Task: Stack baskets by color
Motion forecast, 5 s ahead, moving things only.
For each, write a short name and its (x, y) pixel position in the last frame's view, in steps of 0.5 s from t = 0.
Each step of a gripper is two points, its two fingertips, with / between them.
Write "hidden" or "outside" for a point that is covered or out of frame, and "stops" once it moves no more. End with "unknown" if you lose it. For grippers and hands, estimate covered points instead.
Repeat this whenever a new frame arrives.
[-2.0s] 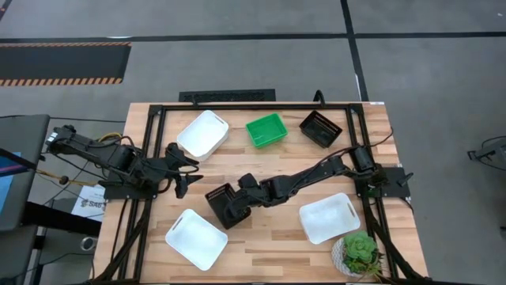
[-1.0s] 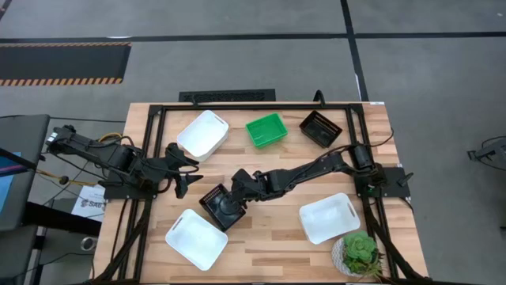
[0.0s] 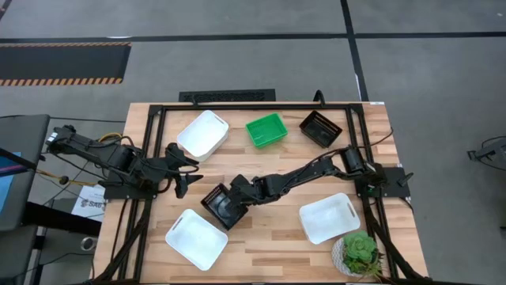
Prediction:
black plastic basket: (225, 207) (232, 197) (280, 149) (311, 126) (319, 123) (321, 126) stops
robot's left gripper: (198, 163)/(203, 175) (198, 163)/(202, 175) (198, 163)/(202, 175) (198, 162)/(202, 173) (197, 160)/(202, 172) (197, 159)/(202, 171) (197, 159)/(202, 171) (197, 159)/(202, 171) (189, 172)/(193, 183) (187, 170)/(191, 181) (187, 167)/(192, 179)
robot's right gripper: (232, 201)/(235, 198) (239, 190)/(239, 190) (290, 141)/(290, 141) (328, 115)/(328, 115) (328, 117)/(329, 117) (329, 119)/(330, 119) (328, 122)/(330, 120) (323, 114)/(330, 109) (319, 131)/(325, 125) (296, 174)/(301, 165) (313, 202)/(316, 193)

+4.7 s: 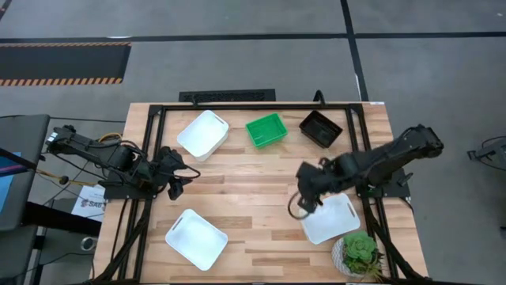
white plastic basket: (330, 218) (330, 218) (330, 218) (329, 217) (296, 198) (263, 183) (239, 157) (225, 140) (215, 132) (205, 124) (215, 136)
white plastic basket: (203, 135) (203, 135) (203, 135) (203, 135) (203, 135) (203, 135) (203, 135) (203, 136) (203, 136) (203, 136) (218, 143)
robot's right gripper: (301, 190)/(306, 182) (315, 205)/(317, 196) (317, 202)/(319, 194) (319, 204)/(321, 196) (297, 191)/(297, 191) (271, 164)/(271, 164) (238, 140)/(238, 140) (218, 120)/(218, 120) (207, 106)/(207, 106) (206, 107)/(206, 107) (211, 115)/(211, 115)

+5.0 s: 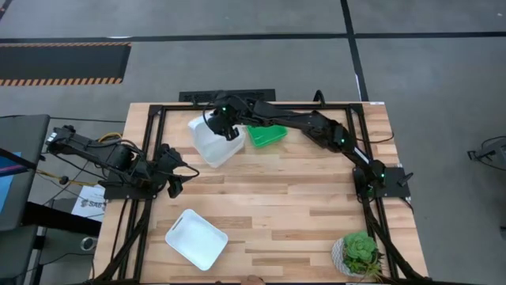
white plastic basket: (215, 136) (220, 138) (225, 140) (229, 140) (228, 139) (227, 140) (229, 140) stops
white plastic basket: (218, 143) (222, 144) (227, 144) (229, 144) (229, 144) (229, 145) stops
robot's right gripper: (211, 115)/(211, 115) (218, 123)/(218, 123) (220, 125)/(217, 122) (227, 137)/(223, 125) (235, 151)/(232, 141) (234, 155)/(230, 147) (236, 155)/(233, 149) (236, 155)/(234, 149) (236, 155)/(233, 149) (223, 135)/(221, 129) (222, 130)/(220, 124)

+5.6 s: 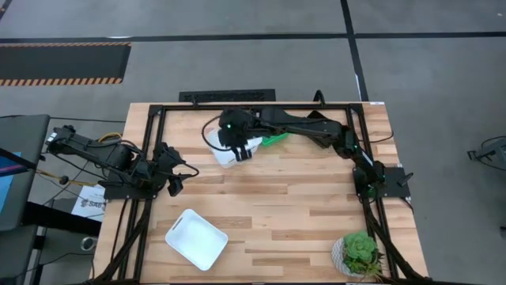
white plastic basket: (196, 239) (196, 239) (196, 239) (196, 239) (196, 239) (196, 239) (196, 239) (196, 239) (199, 238) (203, 236) (211, 233)
green plastic basket: (272, 129) (276, 127) (280, 126) stops
robot's right gripper: (228, 137)/(226, 131) (238, 159)/(237, 154) (238, 155)/(237, 154) (239, 154)/(239, 154) (238, 156)/(237, 155) (233, 156)/(232, 151) (225, 174)/(224, 164) (205, 211)/(205, 201) (201, 221)/(203, 213) (206, 229)/(208, 221) (216, 219)/(216, 219)

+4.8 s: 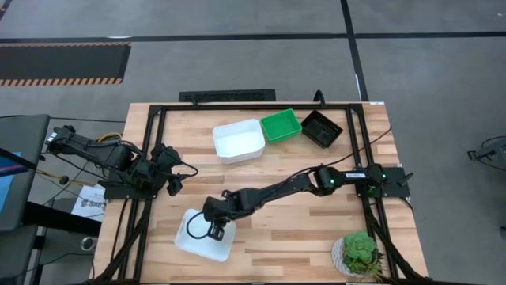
white plastic basket: (206, 235) (218, 229) (231, 224) (241, 219) (241, 220) (240, 219) (239, 197) (241, 193) (240, 155) (238, 133) (238, 136)
robot's right gripper: (211, 221)/(212, 219) (231, 211)/(231, 211) (264, 195)/(265, 193) (248, 208)/(253, 199) (257, 208)/(248, 200) (258, 206)/(248, 205) (254, 209)/(254, 209) (255, 229)/(255, 228) (246, 163)/(246, 163) (243, 151)/(243, 151) (244, 151)/(244, 151)

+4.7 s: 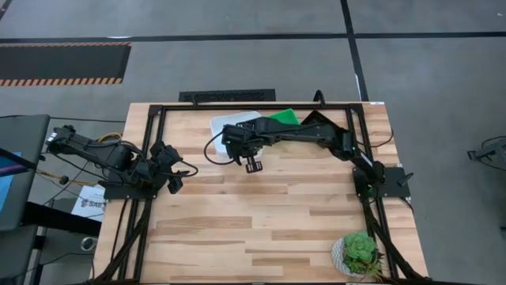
white plastic basket: (239, 139) (239, 140) (239, 141) (238, 142) (238, 142) (238, 142) (236, 131) (235, 120) stops
white plastic basket: (239, 142) (239, 143) (239, 144) (238, 145) (238, 145) (238, 145) (237, 134) (236, 123) stops
white plastic basket: (237, 134) (239, 137) (239, 138) (238, 139) (238, 139) (238, 139) (236, 128) (235, 116) stops
robot's left gripper: (183, 159)/(189, 171) (183, 159)/(189, 171) (183, 159)/(189, 171) (183, 159)/(189, 171) (183, 161)/(188, 172) (182, 161)/(188, 172) (182, 159)/(188, 171) (183, 159)/(188, 170) (179, 143)/(182, 158) (167, 149)/(163, 164) (171, 156)/(167, 170)
robot's right gripper: (243, 151)/(243, 151) (245, 154)/(245, 154) (245, 155)/(245, 155) (244, 155)/(243, 152) (250, 153)/(251, 147) (243, 178)/(243, 173) (234, 154)/(235, 149) (227, 147)/(228, 143) (266, 135)/(267, 129) (325, 125)/(325, 118) (327, 148)/(327, 143)

